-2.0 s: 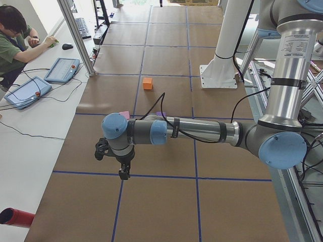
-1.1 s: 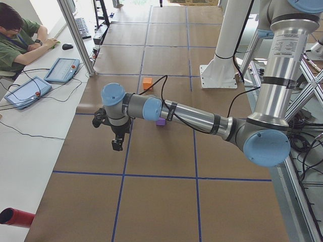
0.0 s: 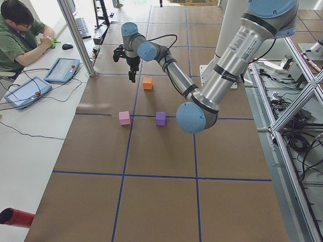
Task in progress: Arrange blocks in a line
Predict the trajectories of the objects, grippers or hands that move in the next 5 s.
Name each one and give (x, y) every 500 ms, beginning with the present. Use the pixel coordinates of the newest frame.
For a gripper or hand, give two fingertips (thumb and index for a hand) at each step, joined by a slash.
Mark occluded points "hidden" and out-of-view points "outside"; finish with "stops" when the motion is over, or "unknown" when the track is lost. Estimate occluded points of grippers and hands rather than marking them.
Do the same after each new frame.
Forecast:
orange block: (147, 84) (147, 84) (147, 84) (147, 84) (147, 84) (147, 84) (147, 84) (147, 78) (146, 79) (144, 86) (142, 94)
robot's left gripper: (134, 82)/(137, 72) (144, 76)/(146, 68) (147, 82)/(148, 74) (149, 84)/(149, 76) (148, 86)/(149, 78) (149, 87)/(150, 79) (148, 88)/(149, 80) (147, 85)/(148, 80) (151, 74)/(151, 69) (151, 84)/(151, 79) (143, 96)/(144, 90)

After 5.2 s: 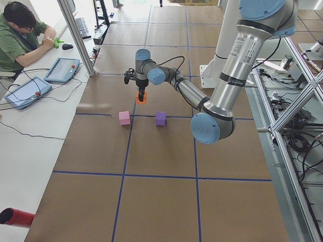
orange block: (141, 98) (140, 106) (141, 110) (141, 114) (142, 117) stops
robot's left gripper: (141, 101)/(142, 95) (141, 110)/(142, 104) (139, 116)/(140, 110) (141, 119)/(141, 114) (142, 121)/(143, 115) (144, 120)/(144, 114) (144, 120)/(145, 113) (143, 120)/(145, 110) (135, 108)/(137, 97) (116, 109)/(125, 98) (111, 148)/(123, 136)

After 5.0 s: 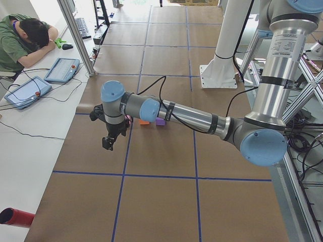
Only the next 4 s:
human hand on the left: (50, 40)/(48, 42) (50, 40)/(48, 42) (50, 40)/(48, 42) (50, 40)/(48, 42) (50, 40)/(48, 42) (50, 40)/(48, 42) (48, 40)/(46, 42) (42, 42)/(43, 43) (37, 44)/(41, 43)
robot's left gripper: (111, 147)/(123, 134) (126, 170)/(136, 154) (135, 180)/(140, 162) (135, 183)/(138, 164) (136, 183)/(138, 164) (135, 184)/(138, 166) (135, 183)/(138, 164) stops

